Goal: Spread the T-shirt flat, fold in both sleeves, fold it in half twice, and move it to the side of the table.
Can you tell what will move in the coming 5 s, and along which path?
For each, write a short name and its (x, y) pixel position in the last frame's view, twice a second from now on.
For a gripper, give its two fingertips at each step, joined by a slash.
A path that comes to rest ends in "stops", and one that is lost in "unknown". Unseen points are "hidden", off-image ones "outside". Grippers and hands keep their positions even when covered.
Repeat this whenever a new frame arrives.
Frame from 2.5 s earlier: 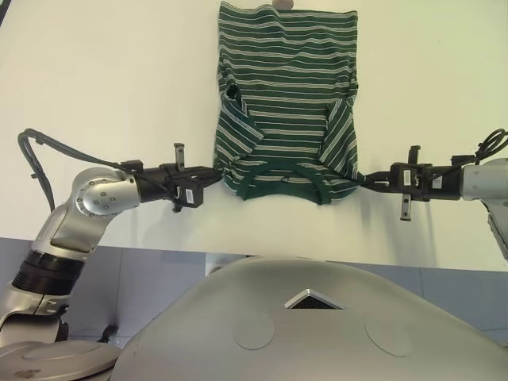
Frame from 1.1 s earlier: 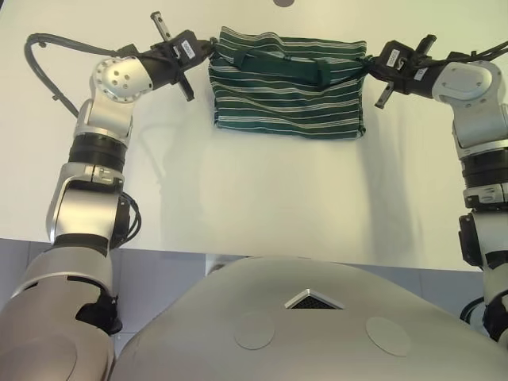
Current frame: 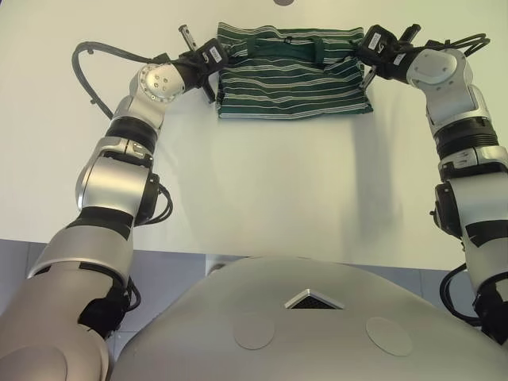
green striped T-shirt: (291, 73) (290, 72) (289, 75) (286, 95) (298, 99) (324, 85) (317, 99) (309, 113) (305, 114) (292, 113) (292, 112)
left gripper: (228, 56)/(229, 58) outside outside outside (134, 3)/(170, 8) (205, 20)/(232, 35) (239, 72)/(257, 94) (272, 124)/(282, 152) (268, 130)/(281, 154) (244, 126)/(256, 148) (244, 124)/(258, 147)
right gripper: (354, 52)/(356, 49) (343, 67)/(356, 42) (323, 80)/(343, 35) (268, 80)/(279, 28) (262, 68)/(276, 19) (314, 51)/(347, 19) (312, 94)/(336, 56) (311, 137)/(325, 93) (361, 146)/(379, 107) (327, 66)/(360, 27) (315, 74)/(352, 47)

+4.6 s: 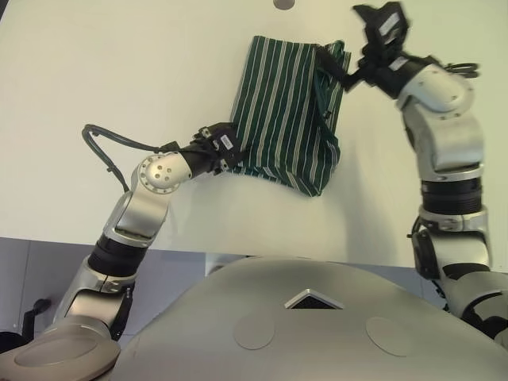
green striped T-shirt: (289, 113) (292, 112) (292, 111) (289, 111) (285, 110) (283, 110) (283, 110) (283, 110) (283, 110) (284, 110) (285, 126)
left gripper: (238, 125)/(250, 148) (244, 124)/(258, 146) (243, 115)/(258, 140) (236, 107)/(249, 139) (226, 103)/(236, 143) (223, 159)/(224, 191) (219, 150)/(219, 181) (225, 141)/(223, 176) (229, 147)/(228, 171) (232, 166)/(232, 171) (232, 180)/(232, 183)
right gripper: (316, 46)/(352, 7) (329, 72)/(366, 50) (322, 68)/(355, 42) (314, 88)/(339, 46) (338, 123)/(353, 68) (348, 219)/(344, 171) (329, 196)/(334, 155) (325, 189)/(327, 158) (328, 178)/(327, 164) (328, 172)/(327, 165) (344, 187)/(344, 180)

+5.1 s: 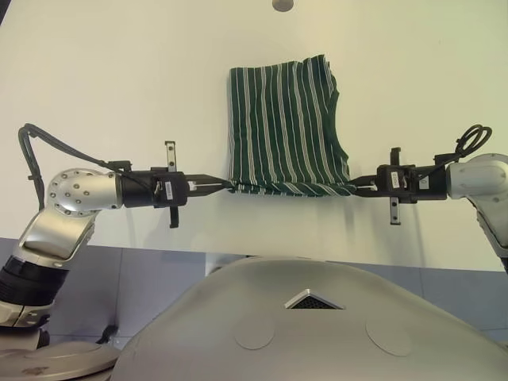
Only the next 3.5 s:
green striped T-shirt: (286, 130) (278, 105) (282, 93) (255, 74) (284, 60) (355, 62) (492, 108) (487, 105)
left gripper: (231, 183)/(231, 186) (212, 93)/(212, 96) (226, 71)/(227, 74) (179, 36)/(194, 36) (143, 22)/(160, 17) (116, 14)/(134, 5) (119, 25)/(136, 17) (199, 33)/(224, 49)
right gripper: (348, 190)/(348, 183) (338, 103)/(338, 98) (330, 84)/(331, 80) (336, 61)/(354, 55) (308, 59)/(324, 43) (333, 63)/(349, 43) (472, 92)/(490, 80) (331, 56)/(364, 36)

